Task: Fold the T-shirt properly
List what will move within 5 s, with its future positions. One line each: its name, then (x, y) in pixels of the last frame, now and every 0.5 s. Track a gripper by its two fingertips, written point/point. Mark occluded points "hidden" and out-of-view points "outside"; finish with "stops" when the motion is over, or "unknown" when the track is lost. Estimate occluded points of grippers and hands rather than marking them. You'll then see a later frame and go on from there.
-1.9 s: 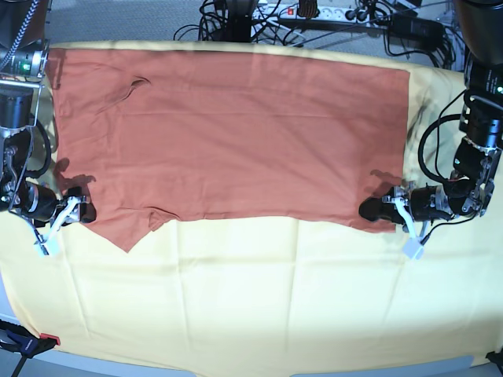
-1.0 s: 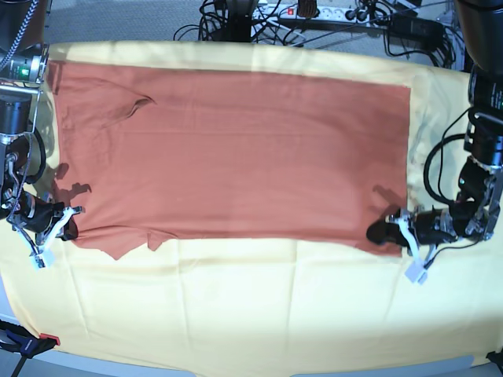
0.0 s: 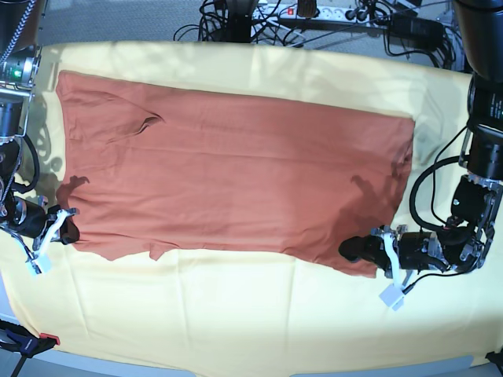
red T-shirt: (231, 174) (232, 164) (231, 156) (230, 152) (228, 148) (228, 147) (228, 147) (228, 147) (228, 147) (228, 145) (229, 142)
robot's left gripper: (342, 249)/(342, 249) (370, 227)/(370, 226) (382, 211)/(381, 210) (385, 183)/(384, 182) (388, 182)/(381, 175) (384, 160)/(373, 150) stops
robot's right gripper: (80, 247)/(78, 247) (76, 225)/(75, 226) (76, 218)/(75, 219) (76, 210)/(74, 211) (79, 213)/(72, 215) (93, 243)/(77, 247) (117, 231)/(99, 236) (131, 217)/(113, 223) (125, 229)/(123, 230) (132, 200)/(130, 201) (125, 165)/(123, 167)

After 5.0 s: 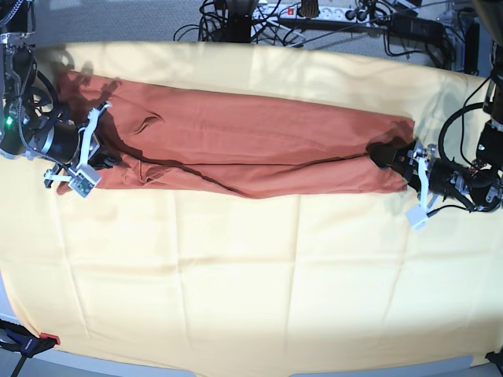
red T-shirt: (229, 142) (229, 141) (229, 140) (229, 140) (229, 141) (229, 141) (229, 141) (229, 142) (229, 143) (224, 144) (210, 143)
robot's left gripper: (383, 162)/(372, 151) (392, 167)/(381, 155) (426, 189)/(415, 178) (458, 236)/(446, 228) (471, 213)/(459, 209) (442, 167)/(432, 164) (415, 167)/(404, 165) (396, 159)/(389, 156) (384, 168)/(383, 168) (377, 186)/(376, 185) (341, 174)/(340, 173)
robot's right gripper: (125, 165)/(123, 167) (115, 135)/(114, 138) (116, 133)/(107, 144) (109, 175)/(108, 176) (108, 162)/(107, 163) (113, 143)/(112, 144) (116, 142)/(115, 143) (117, 143)/(116, 144) (121, 142)/(120, 143) stops

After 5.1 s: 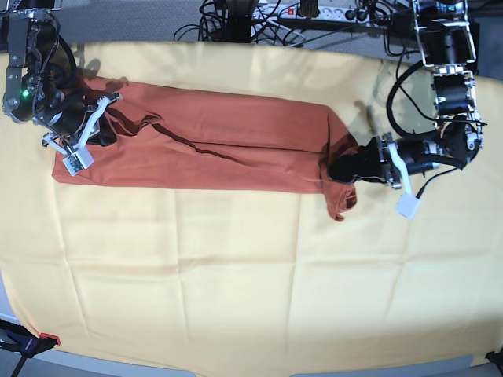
red T-shirt: (206, 143) (186, 140) (176, 139) stops
robot's left gripper: (332, 175)/(331, 174) (270, 157)/(269, 156) (242, 160)/(238, 153) (226, 151)/(221, 138) (234, 142)/(234, 141) (227, 135)/(227, 134) (244, 158)/(244, 158) (246, 151)/(246, 150) (250, 149)/(250, 149) stops
robot's right gripper: (121, 142)/(120, 143) (121, 142)/(121, 142) (124, 140)/(123, 141) (124, 140)/(123, 141) (124, 141)/(123, 141) (123, 144)/(122, 145) (125, 154)/(125, 155) (120, 174)/(119, 175) (55, 172)/(36, 170) (73, 136)/(59, 133) (104, 121)/(95, 123)

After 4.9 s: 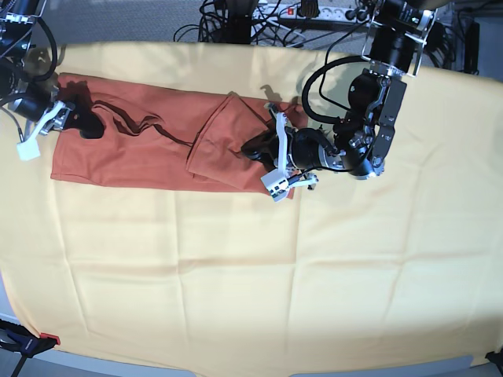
red T-shirt: (175, 138) (175, 139) (179, 141) (197, 144) (227, 146) (242, 149) (247, 150) stops
robot's left gripper: (250, 150)/(250, 149) (247, 156)/(247, 156) (291, 200)/(290, 200) (319, 174)/(319, 174) (319, 172)/(318, 172) (319, 171)/(319, 171) (319, 171)/(319, 171) (339, 171)/(339, 171) (333, 169)/(333, 169) (316, 185)/(316, 185) (279, 157)/(279, 156)
robot's right gripper: (107, 123)/(93, 125) (94, 134)/(93, 135) (94, 146)/(92, 147) (123, 165)/(121, 167) (206, 162)/(204, 165) (268, 164)/(265, 167) (293, 151)/(289, 157) (313, 140)/(294, 178) (261, 169)/(237, 203) (165, 212)/(132, 229) (130, 196)/(129, 196)

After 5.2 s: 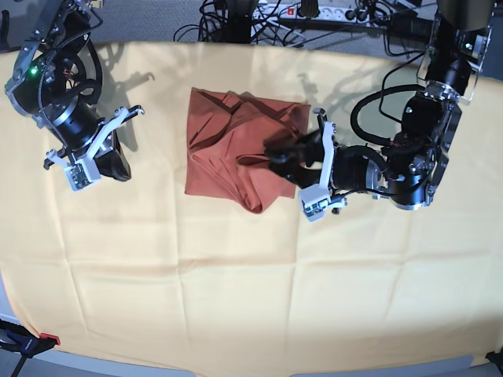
red T-shirt: (247, 148) (252, 151) (256, 153) (255, 153) (255, 153) (255, 153) (255, 152) (258, 152) stops
robot's left gripper: (274, 165)/(269, 148) (270, 162)/(269, 159) (306, 204)/(305, 202) (323, 218)/(308, 193) (301, 167)/(294, 138) (310, 141)/(301, 116) (290, 127)/(290, 124) (308, 106)/(308, 104) (338, 107)/(338, 105) (344, 100)/(340, 74) (349, 107)/(349, 107)
robot's right gripper: (131, 182)/(130, 183) (132, 180)/(131, 180) (132, 180)/(131, 180) (133, 180)/(132, 181) (134, 180)/(133, 181) (135, 181)/(134, 181) (136, 181)/(134, 181) (136, 181)/(134, 181) (136, 181)/(134, 181) (136, 180)/(135, 181) (158, 181)/(157, 182)

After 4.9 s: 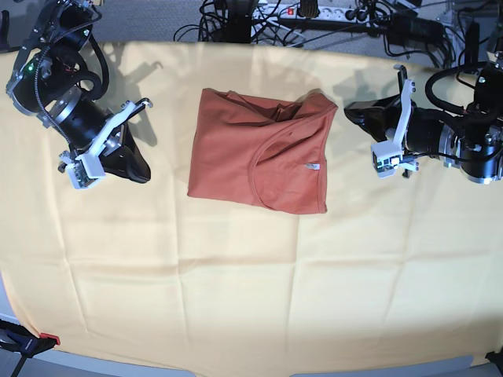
red T-shirt: (260, 152) (260, 152) (260, 152) (260, 152) (259, 151) (256, 150) (254, 149) (253, 147) stops
robot's left gripper: (349, 109)/(349, 109) (324, 84)/(324, 83) (314, 73)/(314, 73) (297, 66)/(297, 66) (301, 78)/(301, 77) (308, 108)/(308, 108) (322, 154)/(321, 154) (285, 201)/(285, 201) (314, 217)/(313, 216) (319, 144)/(319, 144) (316, 126)/(316, 126)
robot's right gripper: (150, 182)/(149, 183) (198, 194)/(197, 195) (221, 218)/(220, 219) (212, 213)/(211, 214) (216, 202)/(215, 203) (216, 178)/(215, 179) (202, 145)/(202, 146) (209, 117)/(209, 118) (177, 146)/(177, 146) (176, 136)/(175, 136) (195, 115)/(194, 116)

